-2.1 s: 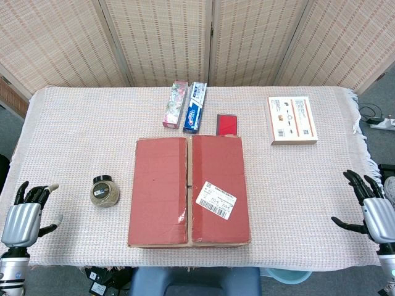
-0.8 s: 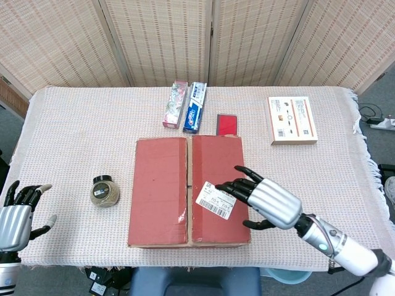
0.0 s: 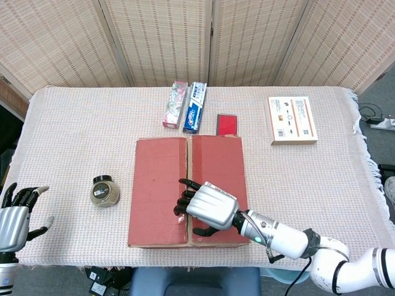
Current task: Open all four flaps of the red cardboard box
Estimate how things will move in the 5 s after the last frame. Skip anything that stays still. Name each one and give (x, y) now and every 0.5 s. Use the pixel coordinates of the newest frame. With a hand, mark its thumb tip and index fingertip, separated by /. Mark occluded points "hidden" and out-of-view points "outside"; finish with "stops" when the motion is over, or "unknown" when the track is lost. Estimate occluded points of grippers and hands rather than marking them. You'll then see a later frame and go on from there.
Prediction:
red cardboard box: (189, 192) (189, 192) (189, 192) (189, 192) (193, 191) (196, 191) (204, 189) stops
left robot hand: (52, 217)/(48, 187) (51, 218)/(46, 187) (53, 215)/(48, 185) (54, 215)/(48, 185) (52, 216)/(47, 186) (54, 212)/(50, 182) (74, 205)/(74, 173) (115, 210)/(126, 177) (162, 225)/(179, 193) (195, 233)/(208, 202) (201, 231)/(205, 201)
right robot hand: (194, 231)/(176, 213) (193, 239)/(178, 223) (196, 247)/(181, 221) (195, 249)/(183, 222) (199, 248)/(189, 221) (220, 238)/(213, 208) (260, 225)/(261, 194) (296, 220)/(301, 191) (311, 218)/(317, 191) (316, 214)/(323, 188) (321, 212)/(327, 187)

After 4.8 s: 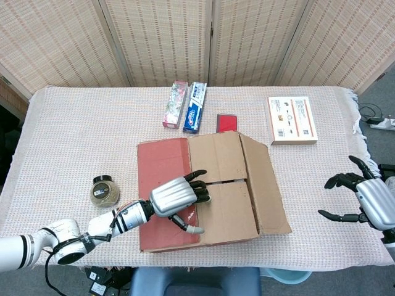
red cardboard box: (206, 192) (205, 192) (202, 192) (198, 192) (183, 193) (188, 194) (190, 194) (190, 194) (190, 194) (190, 193) (189, 185)
left robot hand: (203, 231)/(209, 200) (197, 232)/(199, 202) (174, 228)/(173, 198) (141, 214)/(139, 185) (108, 192)/(106, 168) (103, 187)/(104, 156) (110, 199)/(112, 164) (110, 202)/(113, 169) (107, 202)/(111, 169) (103, 204)/(108, 169) (103, 210)/(112, 175)
right robot hand: (319, 212)/(326, 187) (323, 212)/(330, 188) (324, 211)/(331, 186) (324, 209)/(331, 184) (316, 209)/(322, 181) (284, 201)/(274, 158) (244, 192)/(227, 148) (225, 188)/(208, 147) (218, 176)/(205, 134) (219, 146)/(210, 99) (220, 115)/(215, 65)

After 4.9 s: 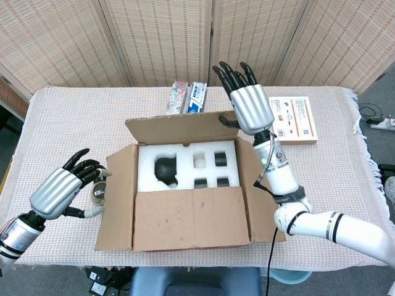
red cardboard box: (189, 187) (189, 179) (189, 186) (189, 192) (189, 192) (189, 192) (189, 192) (189, 192) (189, 192) (189, 192) (189, 196)
left robot hand: (103, 209)/(111, 174) (105, 216)/(115, 181) (112, 209)/(122, 175) (115, 203)/(125, 169) (106, 197)/(110, 164) (102, 194)/(103, 164) (100, 193)/(102, 164) (100, 192)/(101, 164) (101, 192)/(102, 162) (101, 191)/(102, 159) (101, 189)/(101, 157)
right robot hand: (220, 117)/(214, 67) (223, 104)/(219, 54) (238, 149)/(229, 101) (249, 195)/(234, 148) (239, 212)/(222, 175) (232, 216)/(217, 185) (231, 216)/(216, 187) (230, 218)/(216, 188) (229, 220)/(215, 187) (253, 242)/(225, 212) (283, 276)/(239, 250)

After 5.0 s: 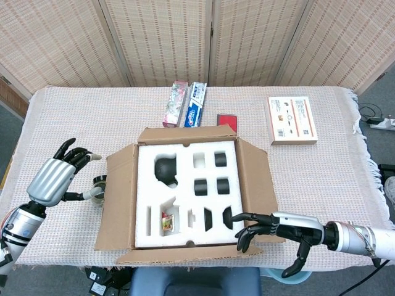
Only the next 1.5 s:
red cardboard box: (189, 196) (190, 204) stops
left robot hand: (101, 189)/(101, 157) (100, 189)/(100, 157) (95, 187)/(95, 158) (80, 191)/(71, 160)
right robot hand: (283, 276)/(239, 250) (293, 291)/(242, 265) (282, 272)/(243, 235) (292, 229)/(279, 186)

